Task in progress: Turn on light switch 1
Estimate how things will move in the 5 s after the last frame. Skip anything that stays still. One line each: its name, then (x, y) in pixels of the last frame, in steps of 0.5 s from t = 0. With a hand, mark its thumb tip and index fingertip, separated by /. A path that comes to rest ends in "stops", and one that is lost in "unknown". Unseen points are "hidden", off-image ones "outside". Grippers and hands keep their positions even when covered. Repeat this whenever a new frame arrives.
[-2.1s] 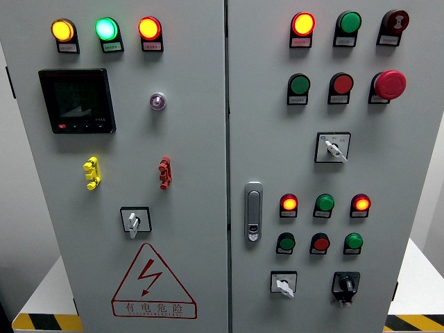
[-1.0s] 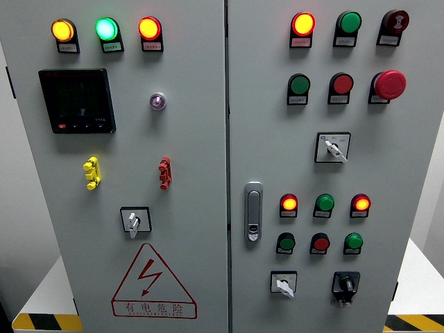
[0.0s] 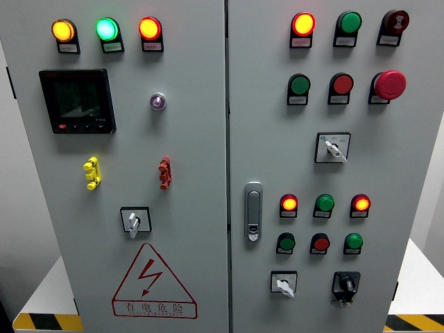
grey robot hand: outside outside (92, 332)/(110, 322) (85, 292)/(103, 278) (108, 263)/(121, 259) (126, 245)/(130, 247) (130, 233)/(127, 239) (132, 224)/(127, 232) (135, 221)/(128, 231) (138, 219)/(128, 229) (138, 218)/(128, 228)

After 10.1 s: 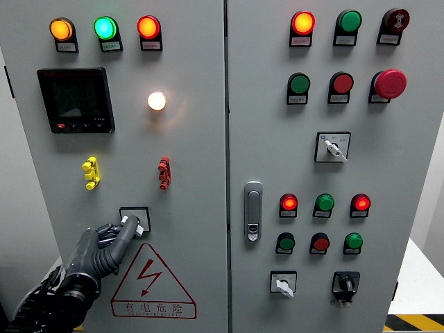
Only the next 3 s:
grey robot hand: (133, 218)/(127, 230) (138, 226)/(126, 239) (133, 246)/(121, 258) (124, 263)/(115, 273) outside outside outside

